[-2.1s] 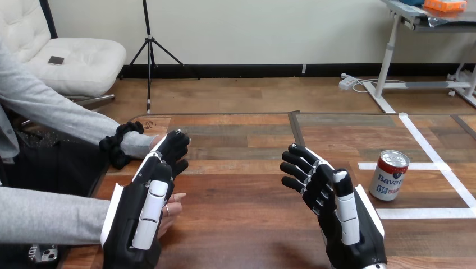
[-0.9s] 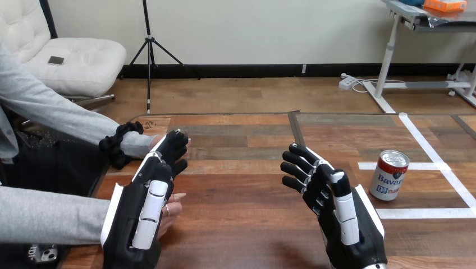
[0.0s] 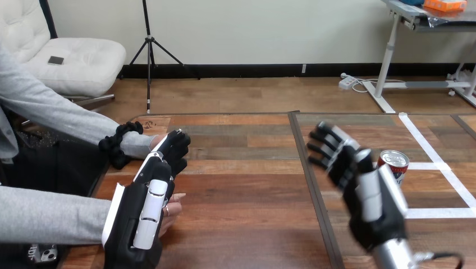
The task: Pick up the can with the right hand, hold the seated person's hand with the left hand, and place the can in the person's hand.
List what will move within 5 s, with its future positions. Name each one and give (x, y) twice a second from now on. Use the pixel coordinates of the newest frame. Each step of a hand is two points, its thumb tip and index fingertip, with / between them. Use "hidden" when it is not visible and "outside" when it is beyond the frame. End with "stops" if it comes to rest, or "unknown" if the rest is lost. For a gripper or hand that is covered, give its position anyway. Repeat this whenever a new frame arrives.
right robot hand: (363, 152)/(318, 125) (382, 130)/(339, 103) (397, 114)/(355, 89) (406, 110)/(367, 88) (413, 106)/(380, 88) (415, 100)/(388, 87) (422, 93)/(399, 84) (414, 93)/(401, 87) (408, 94)/(405, 90) (410, 93)/(412, 91) (414, 91)/(422, 90)

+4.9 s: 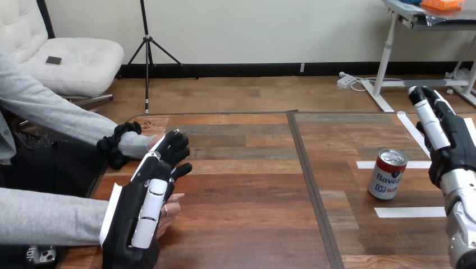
right robot hand: (414, 90)/(422, 89) (417, 95)/(423, 94) (407, 102)/(425, 102) (386, 120)/(420, 108) (377, 131)/(419, 109) (374, 132)/(417, 109) (369, 134)/(411, 111) (359, 139)/(401, 114) (355, 145)/(398, 115) (355, 154)/(397, 119) (354, 160)/(395, 124)

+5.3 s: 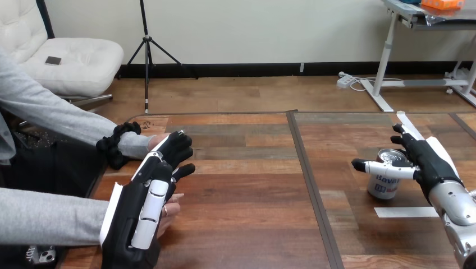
right robot hand: (353, 163)/(394, 127) (353, 168)/(395, 132) (353, 169)/(395, 133) (355, 172)/(394, 135) (355, 176)/(390, 138) (355, 178)/(386, 141) (356, 180)/(384, 143) (358, 179)/(381, 146) (360, 178)/(379, 149) (363, 179)/(380, 151) (369, 178)/(385, 153)

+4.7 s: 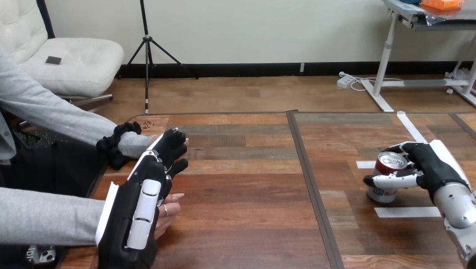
red and white drink can: (387, 178) (387, 178) (386, 180) (384, 181) (383, 181) (381, 180) (380, 178) (379, 176) (377, 174) (375, 169) (371, 164)
left robot hand: (155, 166)/(177, 130) (154, 166)/(178, 131) (154, 166)/(177, 130) (153, 166)/(177, 130) (153, 166)/(177, 129) (153, 166)/(178, 128) (153, 166)/(177, 127) (152, 166)/(176, 128) (152, 165)/(176, 128) (150, 165)/(173, 129) (145, 164)/(165, 127)
right robot hand: (364, 180)/(381, 152) (369, 179)/(385, 154) (368, 180)/(386, 156) (365, 181)/(384, 157) (364, 182)/(383, 158) (362, 181)/(382, 157) (361, 179)/(380, 154) (359, 178)/(378, 152) (358, 177)/(377, 150) (357, 174)/(374, 144) (353, 171)/(369, 139)

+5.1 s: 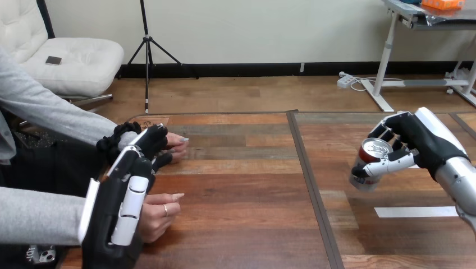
red and white drink can: (370, 163) (366, 155) (362, 148) (361, 146) (359, 144) (358, 143) stops
left robot hand: (144, 163)/(163, 127) (148, 160)/(161, 128) (155, 165)/(158, 130) (157, 174)/(146, 120) (154, 175)/(130, 100) (163, 193)/(136, 109) (161, 205)/(140, 125) (161, 214)/(146, 136) (159, 222)/(152, 150) (153, 232)/(152, 163) (146, 246)/(149, 178)
right robot hand: (353, 171)/(367, 137) (349, 164)/(362, 129) (345, 157)/(357, 122) (343, 155)/(355, 120) (341, 154)/(354, 119) (340, 153)/(352, 118) stops

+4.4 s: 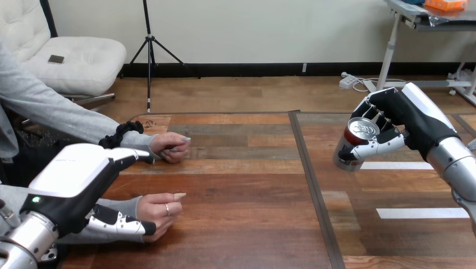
left robot hand: (154, 229)/(152, 160) (147, 243)/(150, 175) (141, 257)/(147, 190) (135, 257)/(142, 191) (130, 254)/(135, 189) (122, 246)/(127, 184) (116, 241)/(120, 181) (113, 243)/(117, 184) (111, 245)/(116, 188) (110, 249)/(116, 192) (109, 252)/(115, 197)

